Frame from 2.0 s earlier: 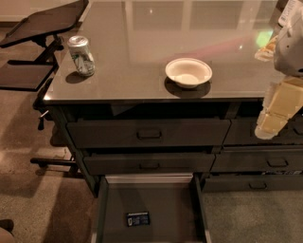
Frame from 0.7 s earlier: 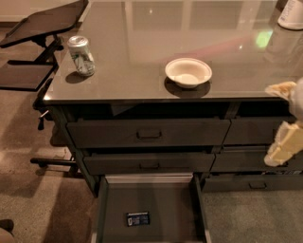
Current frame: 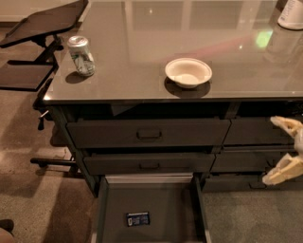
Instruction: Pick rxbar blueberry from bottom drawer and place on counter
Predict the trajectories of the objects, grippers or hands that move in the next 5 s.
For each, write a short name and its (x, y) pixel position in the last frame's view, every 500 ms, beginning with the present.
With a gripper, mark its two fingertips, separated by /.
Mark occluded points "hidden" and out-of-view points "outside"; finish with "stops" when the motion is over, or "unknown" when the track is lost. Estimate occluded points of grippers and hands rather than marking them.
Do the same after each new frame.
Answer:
robot gripper: (271, 119)/(264, 181) (267, 124)/(262, 186) (257, 132)/(254, 193) (235, 151)/(233, 208) (214, 170)/(211, 222) (200, 179)/(195, 226) (192, 187)/(187, 231) (190, 188)/(184, 231) (184, 188)/(178, 231) (171, 190)/(165, 233) (159, 191)/(153, 234)

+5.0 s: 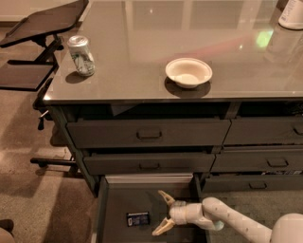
robot gripper: (159, 191)/(153, 234) (150, 191)/(143, 231) (147, 191)/(138, 230) (146, 192)/(138, 230) (148, 194)/(140, 232) (147, 196)/(141, 235) (145, 199)/(139, 238) (141, 203)/(136, 237) (138, 206)/(134, 234) (136, 209)/(133, 231) (135, 211)/(134, 225)

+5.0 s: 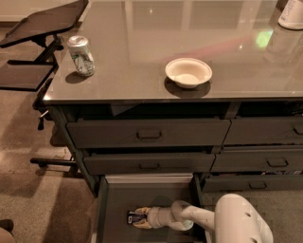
blue rxbar snack bar: (138, 218) (141, 219) (143, 219) (147, 218) (151, 212) (155, 206) (162, 192) (166, 176) (167, 174) (158, 159) (133, 128)
robot gripper: (135, 211)/(134, 225) (138, 211)/(136, 226) (140, 212)/(139, 227) (143, 210)/(143, 226) (147, 204)/(147, 221) (150, 198)/(152, 216) (156, 183)/(159, 202) (160, 167)/(162, 186) (160, 164)/(162, 184) (150, 148)/(153, 170) (125, 117)/(129, 141)

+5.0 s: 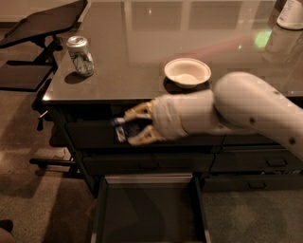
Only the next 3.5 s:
blue rxbar snack bar: (133, 128) (118, 111) (112, 107) (99, 89) (95, 75) (107, 77) (115, 79) (118, 73)
robot gripper: (125, 117)/(129, 141) (110, 99)/(113, 124) (104, 95)/(107, 121) (90, 77)/(97, 102) (88, 64)/(94, 86) (100, 65)/(104, 86) (109, 68)/(112, 88) (112, 62)/(115, 83)

